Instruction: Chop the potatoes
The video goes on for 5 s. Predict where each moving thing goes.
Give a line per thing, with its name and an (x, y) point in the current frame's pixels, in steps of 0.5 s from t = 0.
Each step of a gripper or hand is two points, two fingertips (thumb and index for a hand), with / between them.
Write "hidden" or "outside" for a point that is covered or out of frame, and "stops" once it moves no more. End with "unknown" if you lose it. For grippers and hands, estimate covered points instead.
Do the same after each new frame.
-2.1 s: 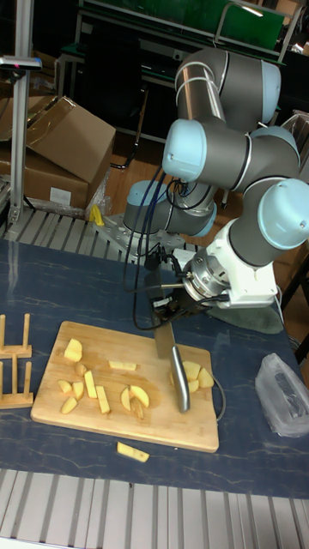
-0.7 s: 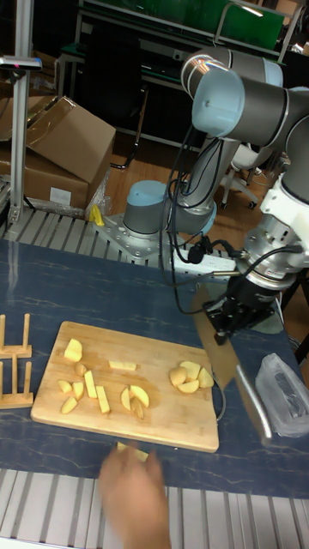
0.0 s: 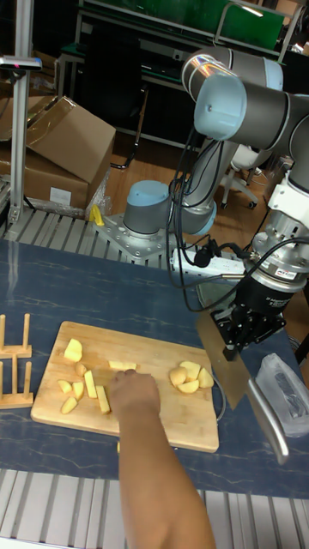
steel cleaver: (235, 376) (237, 377) (239, 378) (236, 377) (229, 379) (206, 392) (183, 405) (164, 415) (159, 410) (155, 404) (154, 401)
black robot gripper: (226, 357)/(230, 360) (228, 358)/(232, 361) (230, 359)/(234, 361) (227, 359)/(231, 361) (221, 361)/(225, 363) (198, 373)/(202, 375) (175, 386)/(179, 388) (156, 396)/(160, 397) (152, 392)/(156, 393) (150, 387)/(154, 387) (149, 385)/(153, 385)
human hand: (149, 391)/(133, 372) (152, 405)/(140, 382) (155, 420)/(147, 392) (180, 446)/(163, 427) (194, 462)/(173, 449) outside outside outside outside outside outside

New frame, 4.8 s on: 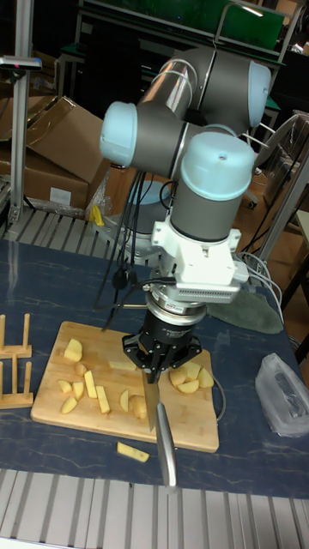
steel cleaver: (154, 399) (154, 404) (154, 409) (154, 412) (156, 414) (157, 415) (156, 416) (155, 417) (154, 418) (154, 418) (149, 412)
black robot gripper: (149, 383)/(154, 383) (148, 388)/(153, 388) (148, 393)/(152, 394) (148, 397)/(152, 397) (149, 398)/(154, 398) (151, 398)/(155, 399) (150, 399)/(154, 400) (149, 400)/(153, 401) (148, 402)/(153, 403) (148, 402)/(152, 403) (142, 396)/(147, 396)

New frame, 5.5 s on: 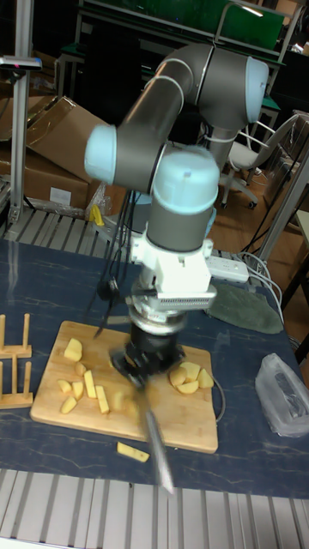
steel cleaver: (145, 406) (145, 408) (145, 409) (145, 411) (145, 414) (145, 418) (145, 420) (145, 420) (144, 420) (142, 420) (141, 421)
brown-skinned potato wedge: (128, 406) (127, 406) (126, 406) (125, 406) (125, 406) (125, 406) (125, 406) (125, 406) (124, 406) stops
black robot gripper: (137, 389)/(141, 390) (137, 391)/(142, 391) (137, 392)/(142, 392) (138, 393)/(142, 394) (138, 397)/(142, 398) (138, 401)/(142, 402) (138, 404)/(143, 404) (139, 404)/(143, 404) (137, 404)/(141, 405) (135, 405)/(140, 406) (135, 406)/(139, 407)

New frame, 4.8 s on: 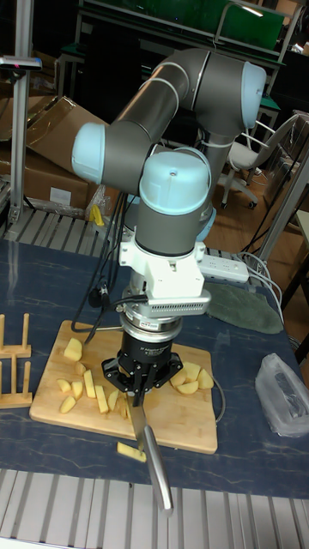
steel cleaver: (141, 421) (142, 421) (142, 421) (142, 419) (142, 417) (142, 407) (144, 397) (153, 401) (150, 405) (147, 407) (147, 407)
yellow potato wedge: (113, 400) (113, 400) (113, 400) (112, 400) (111, 400) (106, 400) (99, 401) stops
large potato wedge with skin: (129, 411) (129, 411) (130, 410) (128, 410) (126, 409) (120, 409) (113, 410) stops
brown-skinned potato wedge: (122, 407) (122, 407) (122, 407) (121, 406) (120, 405) (115, 406) (108, 407) stops
potato stick: (101, 399) (101, 399) (101, 399) (101, 399) (101, 399) (96, 399) (90, 399) stops
black robot gripper: (134, 406)/(139, 406) (136, 407)/(140, 407) (136, 407)/(141, 407) (136, 405)/(140, 406) (135, 404)/(139, 404) (135, 393)/(139, 393) (137, 379)/(142, 380) (148, 383)/(153, 383) (146, 386)/(150, 387) (143, 388)/(147, 388) (143, 388)/(147, 389)

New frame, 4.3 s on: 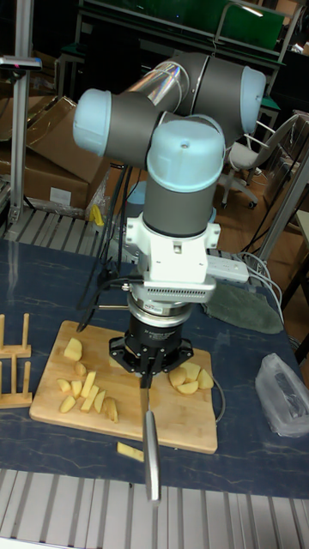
steel cleaver: (147, 407) (147, 407) (147, 407) (148, 403) (150, 399) (151, 405) (152, 417) (159, 414) (166, 411) (172, 414) (179, 417)
black robot gripper: (142, 388)/(147, 388) (143, 388)/(147, 389) (143, 388)/(147, 389) (143, 384)/(148, 384) (144, 379)/(149, 380) (146, 386)/(150, 386) (148, 398)/(153, 398) (155, 395)/(160, 396) (162, 393)/(167, 393) (168, 395)/(173, 396) (174, 398)/(178, 398)

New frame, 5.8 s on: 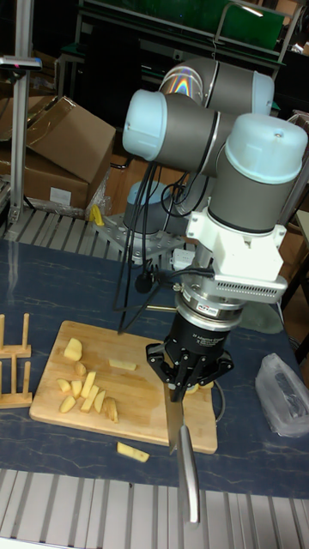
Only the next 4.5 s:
steel cleaver: (179, 421) (179, 420) (179, 420) (180, 421) (181, 422) (181, 422) (181, 422) (177, 421) (173, 421) (169, 421)
black robot gripper: (173, 401)/(178, 402) (173, 401)/(178, 401) (173, 400)/(178, 401) (175, 401)/(180, 402) (176, 402)/(181, 403) (177, 402)/(182, 403) (176, 402)/(181, 403) (173, 402)/(177, 402) (169, 401)/(174, 401) (166, 400)/(170, 401)

